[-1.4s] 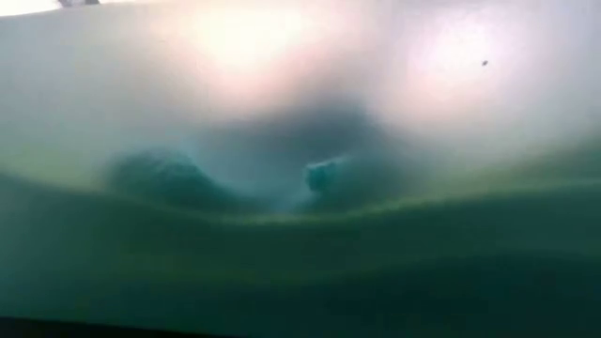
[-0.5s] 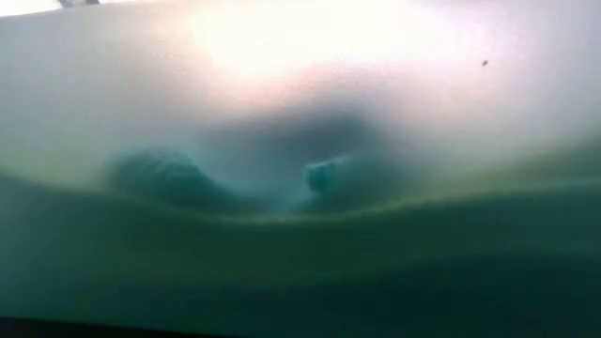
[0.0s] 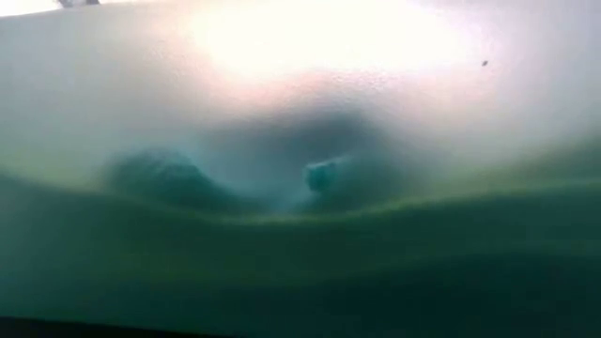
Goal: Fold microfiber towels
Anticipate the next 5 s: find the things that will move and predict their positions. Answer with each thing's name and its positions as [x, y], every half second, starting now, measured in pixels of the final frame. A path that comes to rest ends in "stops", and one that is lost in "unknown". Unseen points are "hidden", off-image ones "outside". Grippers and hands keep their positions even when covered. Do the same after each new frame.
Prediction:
translucent plastic bin of towels: [300, 164] [300, 164] [300, 164] [300, 164] [300, 164] [300, 164] [300, 164] [300, 164] [300, 164] [313, 166] [333, 169]
grey microfiber towel: hidden hidden hidden hidden hidden [247, 16] [242, 26] [277, 45] [294, 101] [313, 123] [333, 122]

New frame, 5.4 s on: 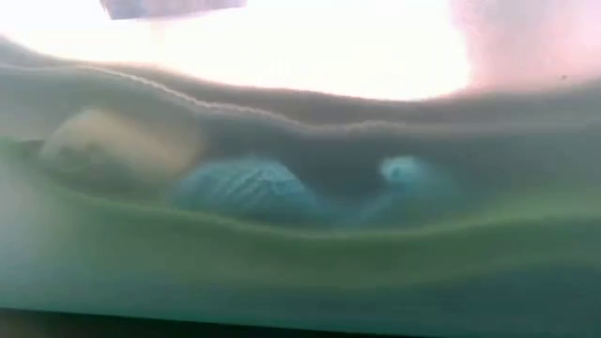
translucent plastic bin of towels: [336, 169] [336, 169] [325, 170] [316, 171] [315, 171] [311, 170] [294, 169] [277, 169] [279, 169] [300, 169] [300, 169]
grey microfiber towel: [336, 130] [336, 128] [325, 131] [316, 133] [315, 133] [311, 131] [294, 123] [277, 116] [279, 113] [300, 75] [300, 75]

